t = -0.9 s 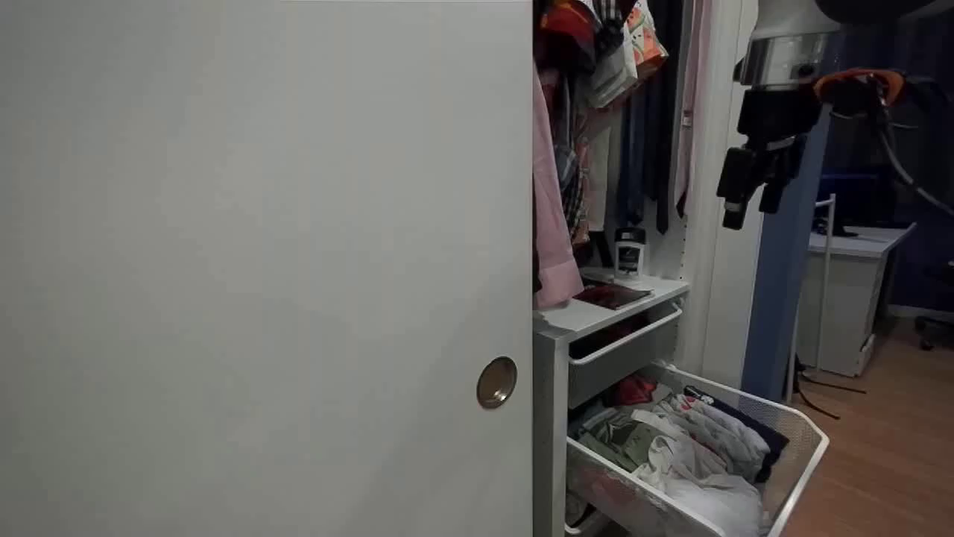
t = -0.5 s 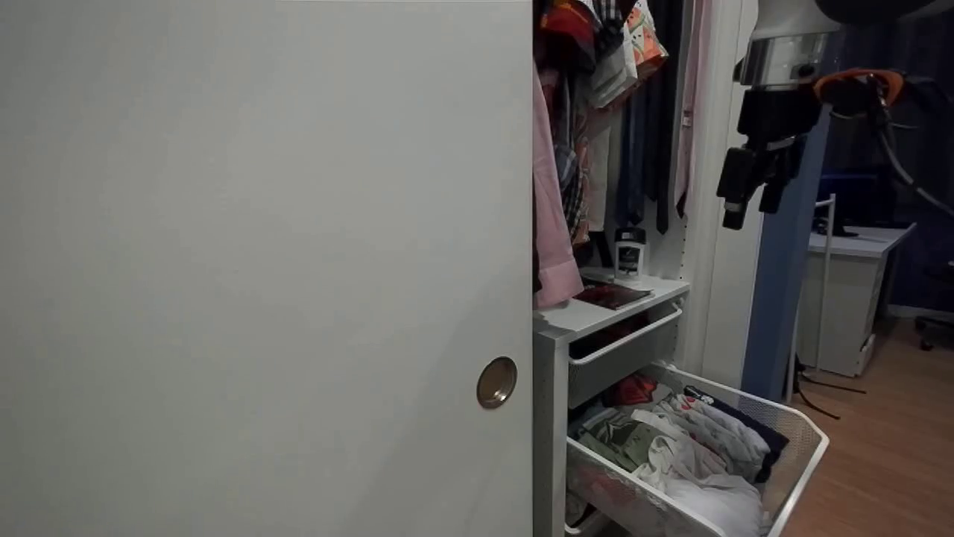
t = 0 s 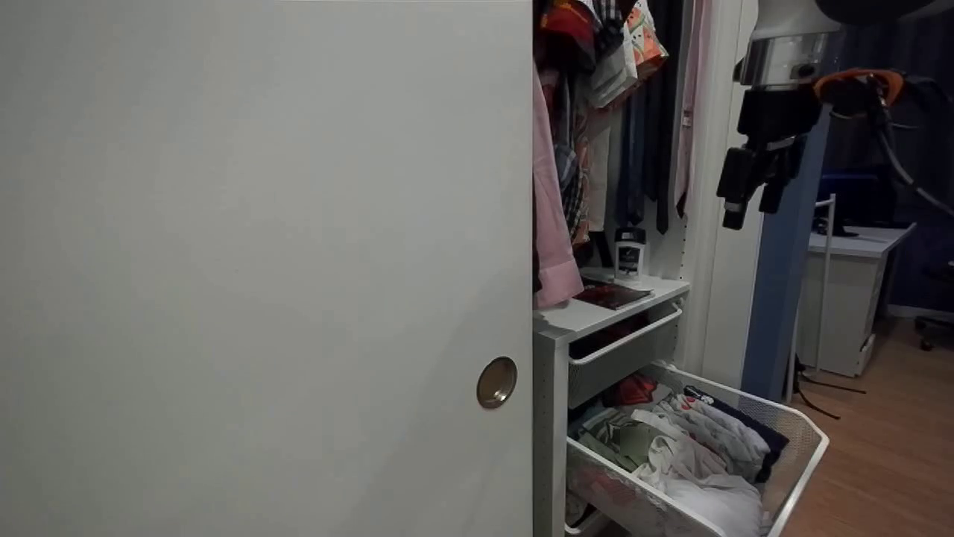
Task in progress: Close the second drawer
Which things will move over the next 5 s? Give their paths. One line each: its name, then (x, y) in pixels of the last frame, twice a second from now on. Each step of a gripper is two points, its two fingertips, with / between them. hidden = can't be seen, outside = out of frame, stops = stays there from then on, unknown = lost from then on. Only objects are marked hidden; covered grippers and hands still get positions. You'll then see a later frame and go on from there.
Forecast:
white mesh drawer with clothes: (689, 461) (689, 461) (689, 461) (689, 461) (689, 461) (689, 461) (689, 461) (689, 461) (687, 461) (669, 454) (639, 442)
gripper: (766, 211)/(732, 226) (768, 234)/(735, 250) (802, 307)/(770, 326) (856, 375)/(827, 398) (866, 400)/(838, 423) (865, 408)/(837, 432) (894, 471)/(870, 501) (869, 492)/(847, 522) (826, 502)/(804, 529) (791, 488)/(776, 515) (737, 464)/(719, 485)

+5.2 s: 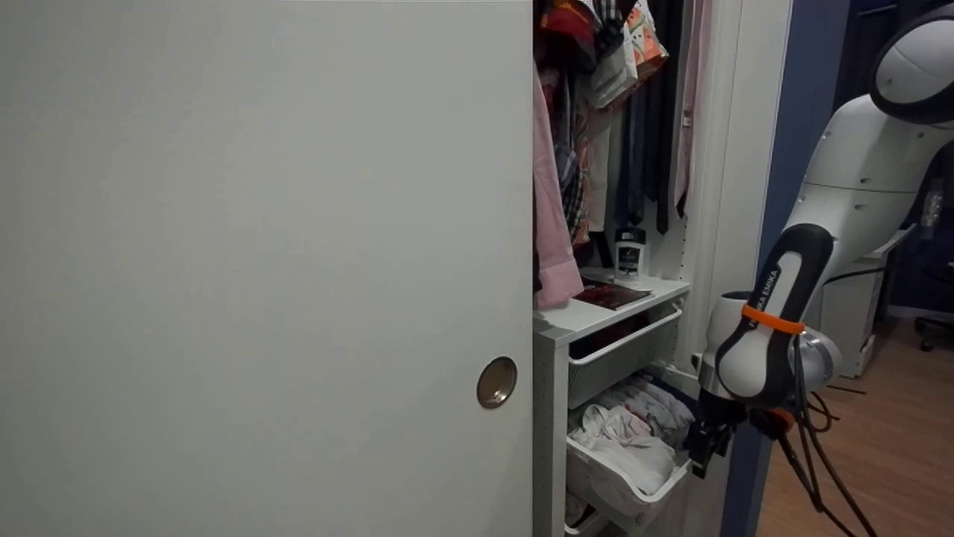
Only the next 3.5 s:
white mesh drawer with clothes: (628, 437) (604, 423) (590, 413) stops
gripper: (717, 454)/(698, 474) (670, 431)/(651, 449) (646, 419)/(626, 435) (642, 417)/(621, 433) (678, 424)/(660, 444) (750, 409)/(731, 429) (801, 378)/(782, 398) (811, 340)/(801, 362)

